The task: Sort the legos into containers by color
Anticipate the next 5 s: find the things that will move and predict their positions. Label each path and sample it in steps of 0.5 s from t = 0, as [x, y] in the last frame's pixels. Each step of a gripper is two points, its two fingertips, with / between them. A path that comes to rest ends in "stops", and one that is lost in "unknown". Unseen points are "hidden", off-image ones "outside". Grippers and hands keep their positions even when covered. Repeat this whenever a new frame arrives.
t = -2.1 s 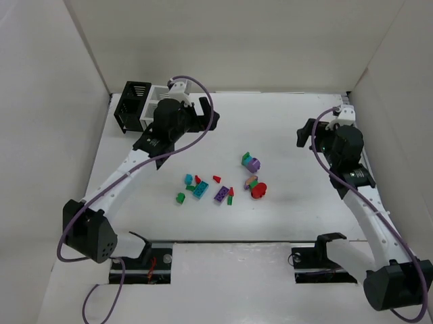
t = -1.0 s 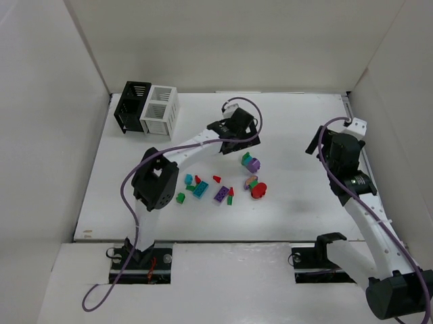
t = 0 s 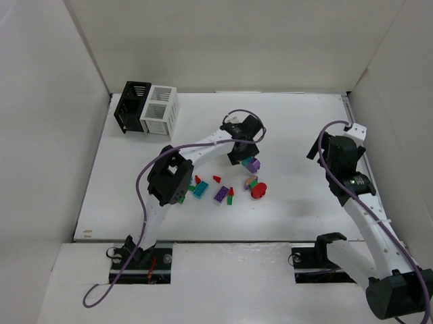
long flat green lego: [246, 158] hidden hidden [239, 119] [245, 119] [247, 121] [251, 127] [251, 126] [250, 127] [249, 132] [248, 140]
small teal lego: [248, 161] [248, 161] hidden [243, 124] [249, 125] [250, 128] [254, 133] [254, 132] [253, 133] [252, 138] [251, 145]
purple flower lego: [254, 165] [254, 165] [252, 147] [246, 132] [251, 134] [252, 137] [254, 144] [254, 142] [254, 143] [254, 148] [255, 154]
robot's left gripper: [240, 162]/[251, 157] [244, 160]/[252, 156] [243, 138]/[251, 136] [236, 120]/[242, 122] [241, 117]/[245, 123] [245, 121]/[248, 127] [249, 127]/[251, 132] [248, 125]/[251, 129] [246, 120]/[253, 136] [243, 111]/[250, 134] [242, 135]/[242, 151]
robot's right gripper: [317, 147]/[341, 157] [314, 149]/[338, 158] [289, 144]/[312, 141] [267, 130]/[273, 116] [257, 132]/[254, 128] [258, 143]/[254, 126] [252, 137]/[248, 125] [251, 134]/[249, 129] [251, 133]/[248, 128] [251, 139]/[249, 134] [252, 147]/[249, 141]

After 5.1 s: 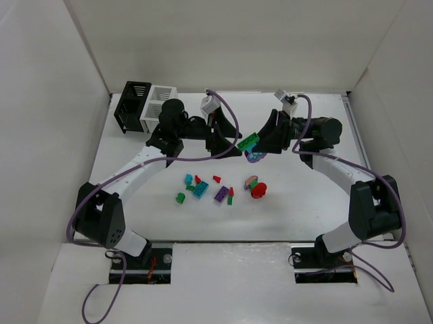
long flat green lego: [248, 142] [247, 141] [248, 138] [240, 130] [210, 106] [140, 90] [130, 99] [130, 107] hidden hidden hidden
small teal lego: [251, 147] [250, 147] [250, 144] [249, 143] [254, 146] [258, 125] [260, 127] [261, 132] [255, 135] [246, 141] [244, 146]
purple flower lego: [256, 155] [254, 155] [254, 152] [254, 151] [259, 155] [261, 134] [263, 135] [264, 138] [259, 142] [251, 149] [249, 153]
robot's left gripper: [242, 135]/[242, 152] [243, 139]/[243, 152] [244, 143]/[245, 148] [236, 134]/[238, 139] [204, 112]/[208, 114] [135, 100]/[140, 96] [127, 110]/[132, 106] [125, 116]/[137, 106] [145, 102]/[163, 96] [224, 117]/[234, 133] [232, 131]/[238, 149]
robot's right gripper: [252, 148]/[248, 142] [249, 148]/[246, 143] [250, 146]/[247, 140] [250, 146]/[247, 141] [255, 148]/[253, 143] [255, 123]/[259, 118] [260, 130]/[265, 127] [259, 131]/[264, 128] [253, 136]/[256, 132] [243, 147]/[243, 141] [240, 151]/[239, 145]

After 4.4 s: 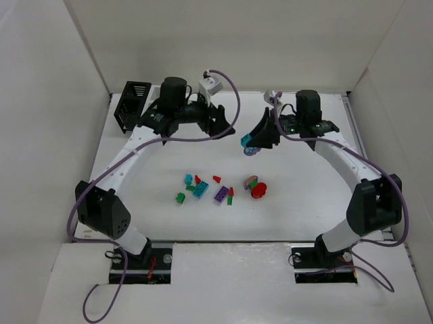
small teal lego: [247, 140] [245, 145] [242, 149] [241, 147] [239, 142] [236, 142] [237, 142] [241, 141] [242, 133] [235, 125] [223, 114]
purple flower lego: [252, 148] [250, 152] [248, 156] [246, 154] [245, 151] [243, 151] [244, 152] [248, 150] [248, 140] [249, 141] [254, 141]
robot's left gripper: [222, 115]/[234, 130] [232, 131]/[238, 149] [234, 131]/[238, 150] [236, 133]/[238, 156] [239, 140]/[240, 159] [239, 143]/[239, 154] [239, 144]/[239, 153] [243, 142]/[243, 149] [242, 134]/[244, 139] [242, 132]/[243, 137] [191, 106]/[196, 107]
robot's right gripper: [246, 144]/[245, 138] [241, 151]/[240, 144] [240, 151]/[239, 145] [242, 148]/[242, 141] [239, 145]/[238, 138] [235, 147]/[235, 140] [236, 147]/[236, 140] [242, 146]/[241, 139] [242, 147]/[241, 133] [243, 141]/[244, 134] [252, 143]/[254, 137]

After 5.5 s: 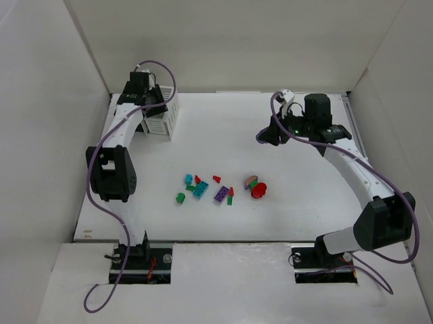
purple flower lego: [263, 137] [266, 137] [259, 137] [250, 138] [246, 140] [244, 137] [241, 134] [241, 132] [240, 134] [242, 171] [244, 167]
small green lego: [229, 200] [229, 200] [229, 200] [229, 200] [229, 200] [229, 200] [229, 200] [229, 200] [229, 200] [230, 210] [230, 213]
robot's left gripper: [160, 112]/[167, 109] [151, 113]/[162, 109] [158, 115]/[179, 110] [224, 122]/[234, 141] [239, 135]/[241, 150] [242, 135]/[242, 147] [241, 134]/[242, 146] [242, 136]/[242, 144] [242, 134]/[243, 142] [243, 134]/[244, 142] [235, 136]/[242, 148]
robot's right gripper: [259, 136]/[264, 132] [262, 136]/[267, 132] [259, 133]/[263, 129] [246, 139]/[246, 134] [242, 143]/[242, 137] [238, 140]/[239, 134] [236, 138]/[237, 132] [235, 136]/[235, 131] [236, 135]/[236, 129] [238, 134]/[238, 127] [265, 127]/[274, 122]

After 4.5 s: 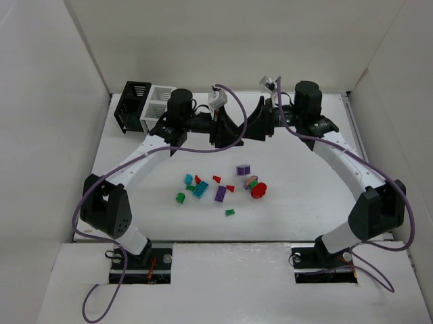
purple flower lego: [244, 169] [244, 167] [244, 166] [244, 166] [244, 165] [244, 164] [208, 130] [147, 90] [140, 90] hidden hidden
robot's left gripper: [243, 134]/[244, 142] [233, 136]/[242, 149] [236, 143]/[253, 154] [234, 152]/[256, 156] [238, 165]/[257, 165] [239, 167]/[252, 167] [199, 126]/[211, 123] [130, 83]/[141, 77] [144, 83]/[154, 79] [156, 84]/[166, 80] [152, 90]/[171, 82]
robot's right gripper: [238, 134]/[239, 127] [268, 126]/[278, 122] [285, 137]/[302, 137] [288, 145]/[307, 146] [292, 149]/[311, 151] [292, 149]/[312, 151] [294, 147]/[314, 149] [297, 147]/[317, 149] [294, 143]/[314, 145] stops

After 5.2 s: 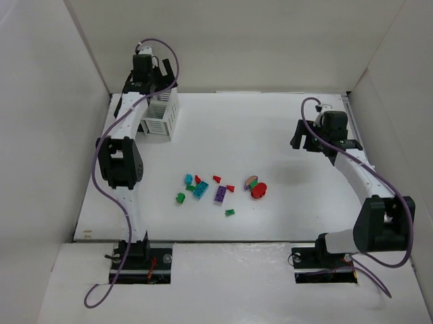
red, green and lilac lego stack: [256, 187] [256, 187] [256, 187] [256, 187] [256, 187] [256, 187] [256, 187] [256, 187] [256, 186] [257, 184] [253, 148]
robot's left gripper: [154, 88]/[176, 81] [163, 138]/[186, 132] [225, 186]/[247, 192] [235, 181]/[247, 196] [237, 177]/[243, 189] [243, 175]/[248, 190] [244, 174]/[249, 188] [246, 176]/[250, 189] [248, 179]/[251, 189] [249, 181]/[251, 185] [243, 150]/[247, 154]
robot's right gripper: [291, 142]/[311, 144] [277, 150]/[298, 149] [278, 161]/[301, 161] [283, 163]/[305, 163] [284, 164]/[306, 164] [285, 164]/[307, 164] [282, 167]/[304, 167] [285, 166]/[307, 166] [287, 166]/[309, 166] [287, 166]/[310, 166] [280, 161]/[300, 159]

